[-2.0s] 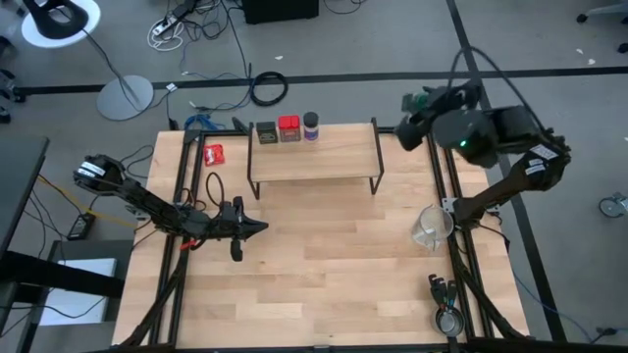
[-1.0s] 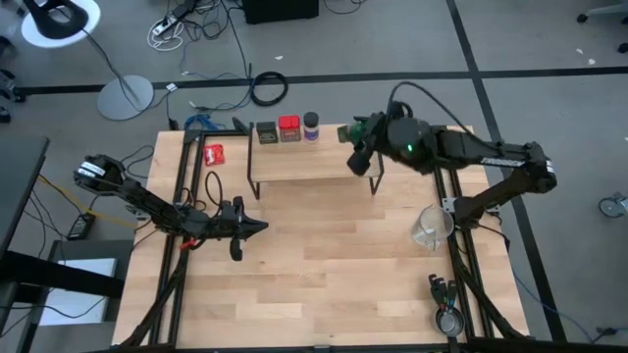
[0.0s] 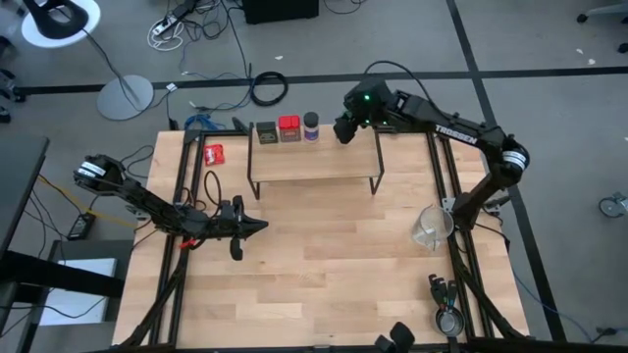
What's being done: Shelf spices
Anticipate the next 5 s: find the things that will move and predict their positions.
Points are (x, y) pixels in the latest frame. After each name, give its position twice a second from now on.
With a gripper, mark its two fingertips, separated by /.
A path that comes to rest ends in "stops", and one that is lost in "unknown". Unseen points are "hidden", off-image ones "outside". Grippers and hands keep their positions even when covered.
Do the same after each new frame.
robot's right gripper: (337, 120)/(345, 112) (331, 118)/(340, 110) (340, 120)/(349, 112) (342, 120)/(351, 113) (339, 121)/(348, 113) (336, 120)/(346, 113) (337, 122)/(346, 115) (332, 127)/(341, 117) (327, 121)/(338, 110) (318, 107)/(330, 94) (321, 99)/(323, 95)

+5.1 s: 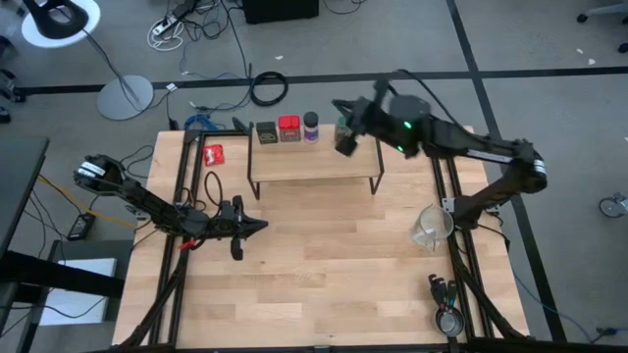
robot's left gripper: (268, 225)/(268, 225) (268, 220)/(268, 220) (264, 211)/(264, 211) (263, 200)/(263, 200) (265, 197)/(265, 197) (278, 187)/(278, 187) (290, 168)/(290, 168) (244, 162)/(244, 162) (236, 171)/(236, 171) (244, 181)/(244, 181) (245, 184)/(245, 184)
robot's right gripper: (329, 101)/(329, 101) (357, 156)/(357, 156) (347, 247)/(347, 247) (318, 206)/(318, 206) (386, 152)/(386, 152) (435, 156)/(435, 156) (423, 178)/(423, 178) (444, 174)/(444, 174) (428, 180)/(428, 180) (414, 185)/(414, 185) (405, 195)/(405, 195)

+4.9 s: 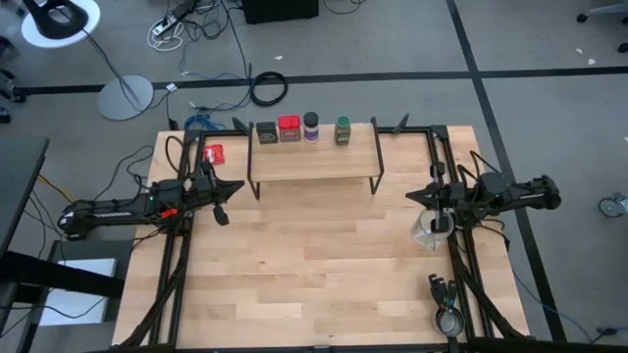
robot's right gripper: (405, 195)/(405, 195) (398, 201)/(398, 201) (393, 206)/(393, 206) (393, 210)/(393, 210) (393, 211)/(393, 211) (393, 200)/(393, 200) (393, 217)/(393, 216) stops

